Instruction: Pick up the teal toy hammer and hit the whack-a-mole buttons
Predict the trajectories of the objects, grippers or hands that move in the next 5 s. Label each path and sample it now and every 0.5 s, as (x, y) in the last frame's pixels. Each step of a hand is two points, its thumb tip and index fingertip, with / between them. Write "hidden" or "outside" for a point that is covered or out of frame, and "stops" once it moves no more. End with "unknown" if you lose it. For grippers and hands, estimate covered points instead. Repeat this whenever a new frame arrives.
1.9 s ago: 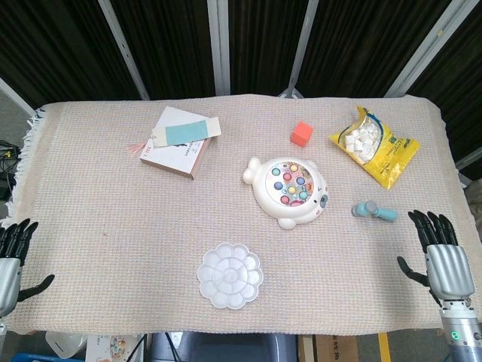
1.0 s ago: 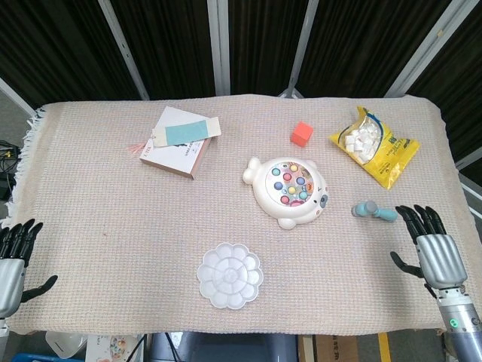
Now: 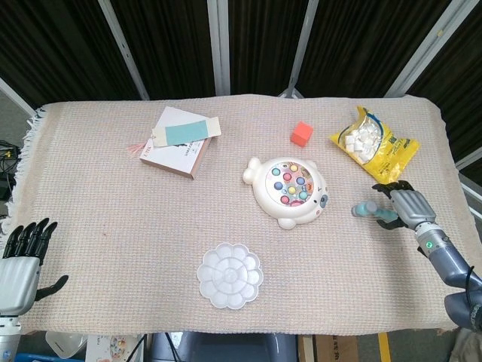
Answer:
teal toy hammer: (374, 211) (374, 211) (374, 209) (374, 210) (374, 210) (374, 209) (373, 207) (359, 204) (325, 199) (303, 195) (312, 190)
left robot hand: (67, 277)/(56, 222) (70, 276)/(60, 222) (71, 275)/(62, 221) (73, 274)/(64, 220) stops
right robot hand: (377, 221)/(373, 187) (375, 220)/(372, 195) (374, 216)/(372, 197) (372, 216)/(368, 199) (372, 216)/(368, 200) (372, 214)/(370, 200) (371, 212)/(371, 198) (358, 210)/(357, 195) (326, 204)/(322, 189) (305, 198)/(298, 183) (314, 195)/(307, 181)

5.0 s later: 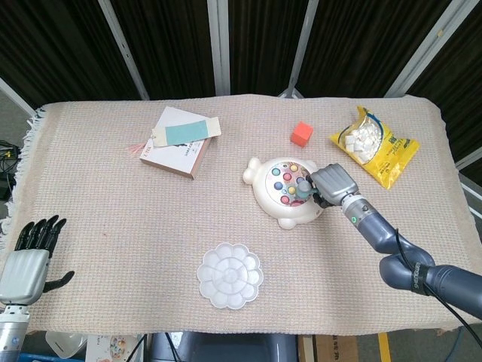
teal toy hammer: (312, 190) (311, 190) (301, 188) (296, 188) (304, 190) (330, 202) (348, 210) (357, 216) (361, 219) (364, 224) (365, 222)
right robot hand: (314, 195)/(307, 181) (313, 195)/(306, 180) (304, 192)/(295, 175) (299, 192)/(290, 176) (307, 194)/(299, 178) (331, 206)/(324, 191) (347, 215)/(342, 199) (356, 220)/(353, 205) (360, 224)/(357, 208) (365, 232)/(359, 215) (367, 229)/(356, 206)

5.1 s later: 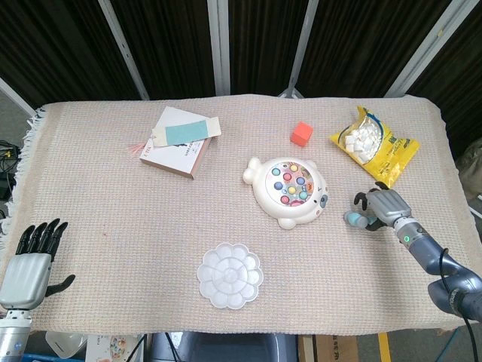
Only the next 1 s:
right robot hand: (367, 228)/(355, 203) (365, 223)/(352, 191) (361, 217)/(350, 188)

